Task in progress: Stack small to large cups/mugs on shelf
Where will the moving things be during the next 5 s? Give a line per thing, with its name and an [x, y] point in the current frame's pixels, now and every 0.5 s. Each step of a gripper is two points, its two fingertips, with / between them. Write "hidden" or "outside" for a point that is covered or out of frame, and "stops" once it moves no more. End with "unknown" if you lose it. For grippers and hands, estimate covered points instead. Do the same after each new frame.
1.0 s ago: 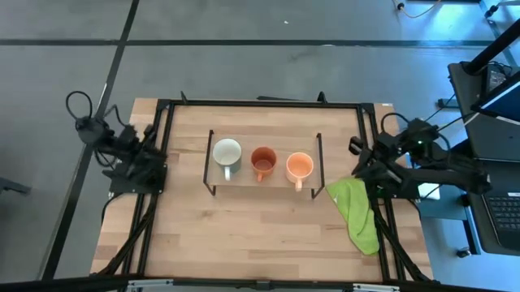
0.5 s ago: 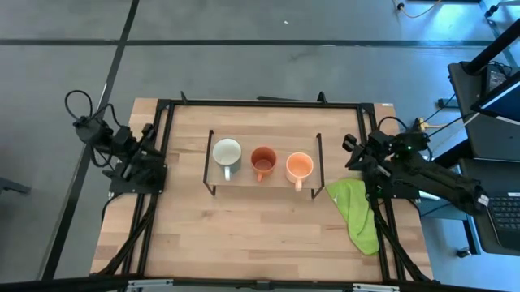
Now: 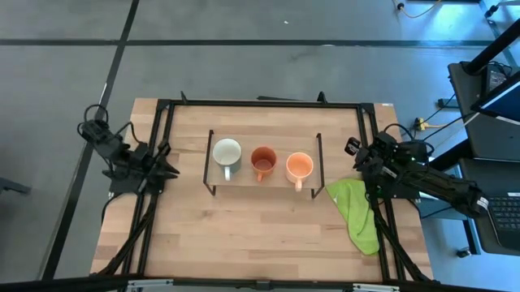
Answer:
robot's left gripper: [179, 174]/[178, 177] [180, 188]/[177, 191] [175, 177]/[174, 180] [192, 139]/[192, 142] [204, 152]/[204, 154] stops
robot's right gripper: [356, 169]/[353, 167] [356, 168]/[354, 167] [356, 168]/[353, 166] [356, 168]/[353, 166] [351, 172]/[348, 170] [344, 172]/[341, 170] [330, 177]/[328, 176] stops

